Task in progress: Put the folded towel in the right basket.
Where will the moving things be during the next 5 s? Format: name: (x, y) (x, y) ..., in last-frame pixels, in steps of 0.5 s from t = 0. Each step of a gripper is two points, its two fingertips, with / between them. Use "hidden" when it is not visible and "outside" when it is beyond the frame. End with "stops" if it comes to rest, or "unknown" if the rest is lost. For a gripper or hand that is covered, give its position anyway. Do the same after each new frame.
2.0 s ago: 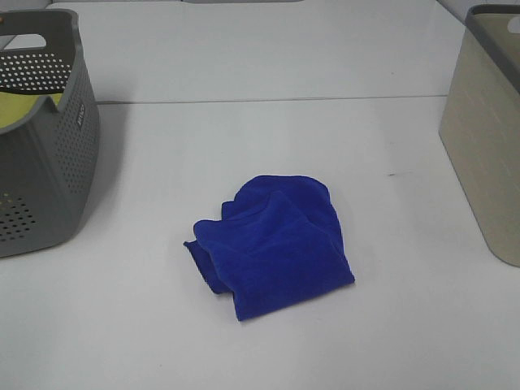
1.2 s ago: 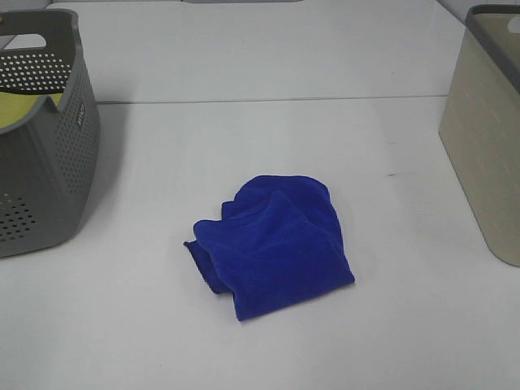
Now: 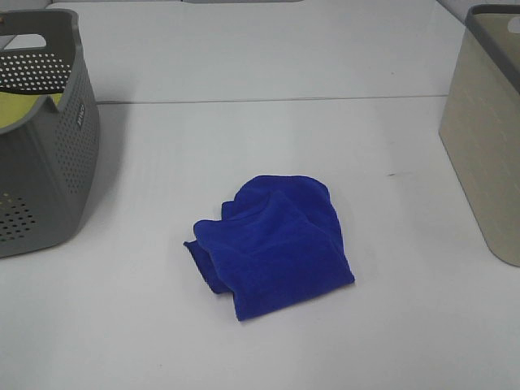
black robot gripper: outside outside outside outside outside outside (396, 101)/(456, 139) (333, 142)/(392, 168) (309, 197)/(368, 212) (307, 227)/(365, 244) (300, 238)/(358, 258)

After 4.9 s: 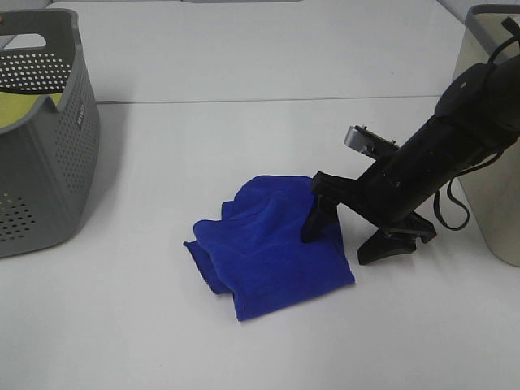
blue folded towel: (275, 245) (274, 245) (273, 246) (272, 246) (273, 245) (308, 165) (417, 66) (503, 12) (514, 45) hidden hidden
black robot gripper: (303, 237)/(361, 258) (293, 239)/(351, 258) (286, 242)/(341, 258) (300, 250)/(331, 255) (310, 246)/(323, 243) (319, 135)/(332, 136) outside outside outside outside outside

